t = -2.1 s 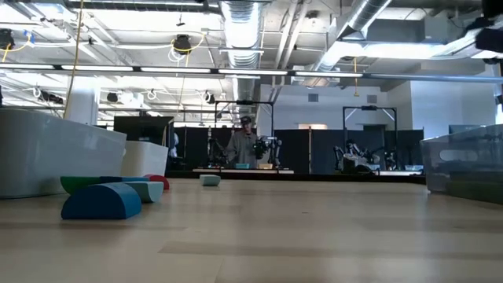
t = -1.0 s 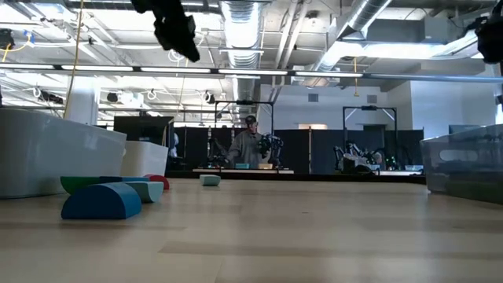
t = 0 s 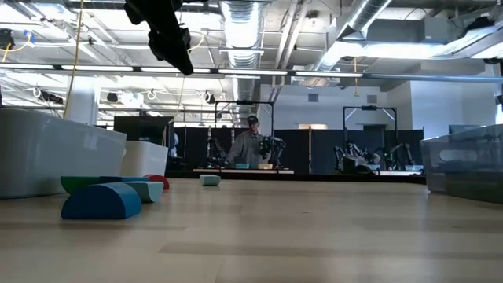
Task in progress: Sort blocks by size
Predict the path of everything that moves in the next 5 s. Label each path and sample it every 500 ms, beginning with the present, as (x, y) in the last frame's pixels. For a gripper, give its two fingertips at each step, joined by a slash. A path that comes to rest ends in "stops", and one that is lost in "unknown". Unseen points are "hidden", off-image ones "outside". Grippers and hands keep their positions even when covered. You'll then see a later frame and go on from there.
green half-round block: hidden hidden hidden hidden hidden hidden hidden hidden (361, 22) (316, 1) hidden
robot's left gripper: (189, 70)/(180, 44) (206, 59)/(198, 30) (205, 59)/(197, 30) (207, 58)/(199, 29) (209, 56)/(202, 26) (214, 52)/(208, 20) (219, 47)/(213, 15) (254, 8)/outside outside outside outside
robot's right gripper: outside outside outside outside outside outside outside outside (364, 14)/(359, 37) outside/(310, 4) outside

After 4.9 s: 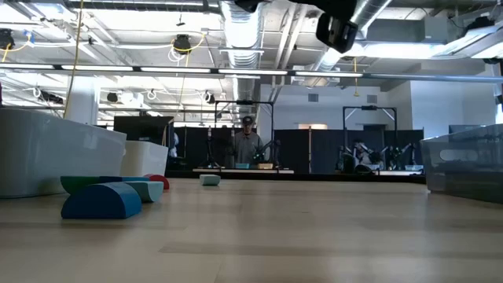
green half-round block: hidden hidden hidden hidden (224, 49) (176, 87) (146, 101) hidden hidden hidden hidden
robot's left gripper: outside outside outside outside (219, 71)/(211, 66) (176, 90)/(177, 88) (136, 110)/(140, 109) (107, 143)/(111, 143) (111, 144)/(118, 143) (111, 144)/(121, 141) (113, 139)/(124, 135)
robot's right gripper: outside outside outside outside outside/(365, 47) outside/(476, 52) outside outside outside outside outside

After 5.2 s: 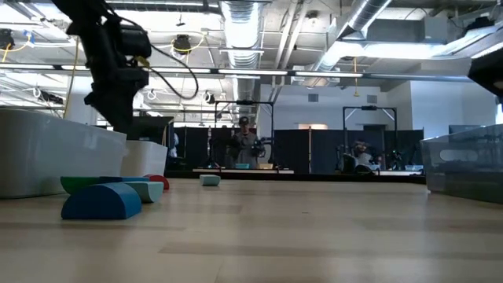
red half-round block: hidden hidden hidden hidden (501, 163) (335, 34) hidden hidden hidden hidden (283, 2)
robot's left gripper: (119, 130)/(130, 126) (125, 114)/(136, 108) (125, 110)/(136, 103) (129, 109)/(140, 101) (156, 81)/(165, 69) (215, 29)/(215, 1) (259, 42)/(264, 5) (280, 6)/outside (282, 6)/outside (282, 8)/outside (282, 15)/outside
robot's right gripper: outside outside outside outside outside (331, 27)/(321, 35) outside outside outside outside (269, 7)/(273, 10)

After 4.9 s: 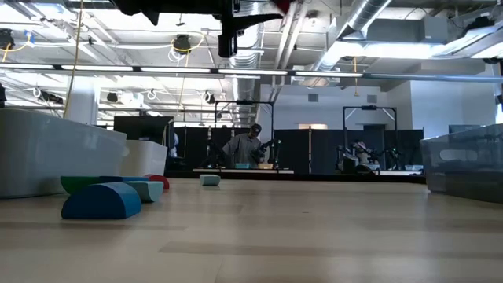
red half-round block: (282, 1) (284, 5) (284, 7) (284, 10) (288, 16) (310, 140) (465, 217) (501, 227) stops
robot's left gripper: (282, 11)/outside (279, 25)/outside (281, 16)/outside (281, 13)/(282, 2) (280, 11)/(280, 7) (280, 11)/(281, 6) (259, 54)/(262, 41) (209, 125)/(214, 118) (199, 137)/(194, 138) (180, 158)/(170, 152) (204, 142)/(199, 131)
robot's right gripper: outside/(274, 3) (274, 4)/(279, 7) (274, 4)/(278, 8) (272, 10)/(276, 13) (274, 12)/(278, 15) (271, 11)/(274, 14) (320, 32)/(319, 38) (389, 39)/(379, 54) (349, 34)/(349, 53) outside/(402, 7) outside

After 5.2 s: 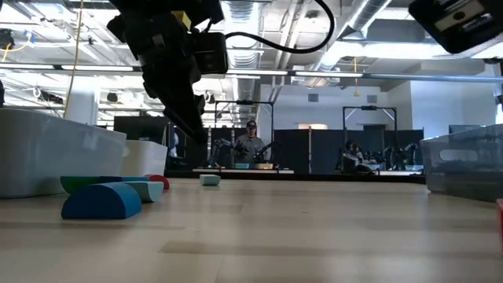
red half-round block: (501, 228) (501, 228) (501, 228) (501, 225) (501, 219) (451, 184) (386, 113) (334, 34) hidden hidden hidden
robot's left gripper: (202, 142)/(198, 129) (200, 141)/(197, 128) (201, 141)/(197, 128) (204, 139)/(200, 126) (204, 139)/(201, 125) (218, 129)/(216, 114) (235, 104)/(229, 86) (268, 32)/(256, 24) outside outside outside
robot's right gripper: outside outside outside/(485, 176) outside outside outside/(454, 227) (377, 87)/(342, 109) outside/(307, 27) outside outside outside

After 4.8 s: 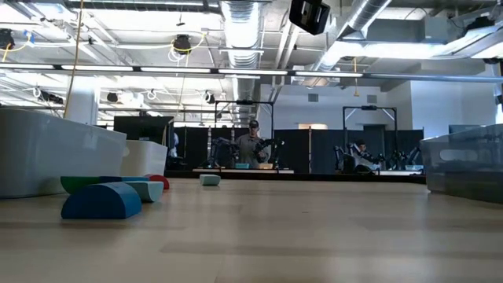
red half-round block: hidden hidden (266, 1) (232, 37) (191, 85) hidden hidden hidden hidden hidden hidden
robot's left gripper: outside outside outside (238, 44)/(236, 45) (182, 98)/(183, 99) (132, 132)/(135, 133) (122, 151)/(126, 152) (124, 153)/(134, 153) (148, 127)/(159, 122) (156, 87)/(167, 77) (164, 81)/(173, 69)
robot's right gripper: outside outside outside/(284, 15) outside/(312, 46) (384, 13)/(370, 61) outside/(463, 54) outside outside outside outside outside

